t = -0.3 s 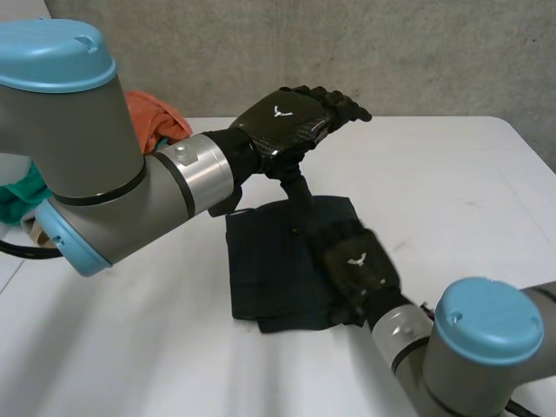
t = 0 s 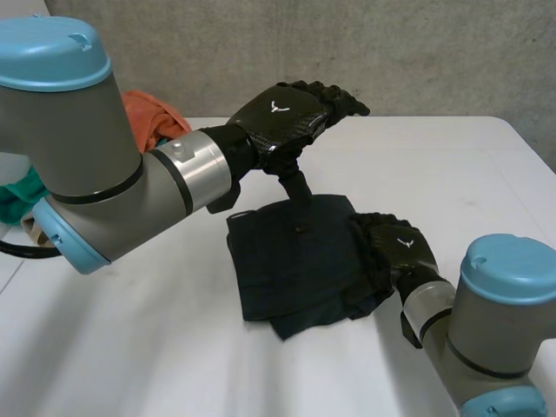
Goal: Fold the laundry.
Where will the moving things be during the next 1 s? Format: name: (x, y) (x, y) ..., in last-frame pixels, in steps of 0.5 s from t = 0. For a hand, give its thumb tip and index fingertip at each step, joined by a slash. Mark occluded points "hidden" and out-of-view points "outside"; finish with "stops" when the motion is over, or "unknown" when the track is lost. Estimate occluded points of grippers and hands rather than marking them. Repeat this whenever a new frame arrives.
dark folded garment: (305, 263) (324, 236) (507, 155)
left robot hand: (304, 202)/(367, 112) (303, 201)/(364, 109) (290, 186)/(346, 89)
right robot hand: (362, 248)/(353, 221) (374, 219)/(370, 199) (537, 158)/(532, 141)

